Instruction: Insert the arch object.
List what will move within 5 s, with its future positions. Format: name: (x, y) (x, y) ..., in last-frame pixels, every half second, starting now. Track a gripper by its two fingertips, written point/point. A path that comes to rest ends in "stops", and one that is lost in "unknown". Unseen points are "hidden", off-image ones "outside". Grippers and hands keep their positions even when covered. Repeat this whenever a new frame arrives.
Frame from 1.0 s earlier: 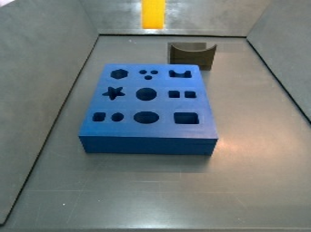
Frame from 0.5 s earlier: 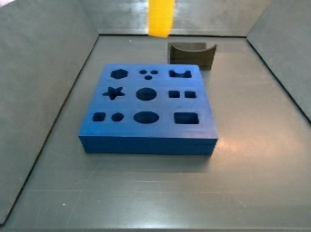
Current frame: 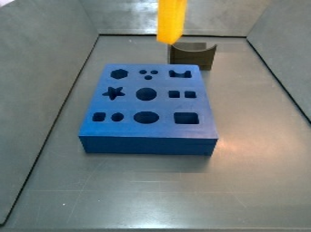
yellow arch block: (172, 14) (175, 23) (175, 30) (182, 37) (185, 47) (184, 51) (184, 52) (184, 53) (183, 54) (182, 62) (181, 73)
gripper: outside (188, 13)/(171, 7) (183, 23)/(173, 17) (185, 32)/(180, 25) (188, 44)/(185, 36) (186, 48)/(185, 40) (185, 49)/(184, 42) (185, 49)/(185, 42) (185, 51)/(184, 44) (183, 60)/(182, 52) (182, 73)/(181, 65)

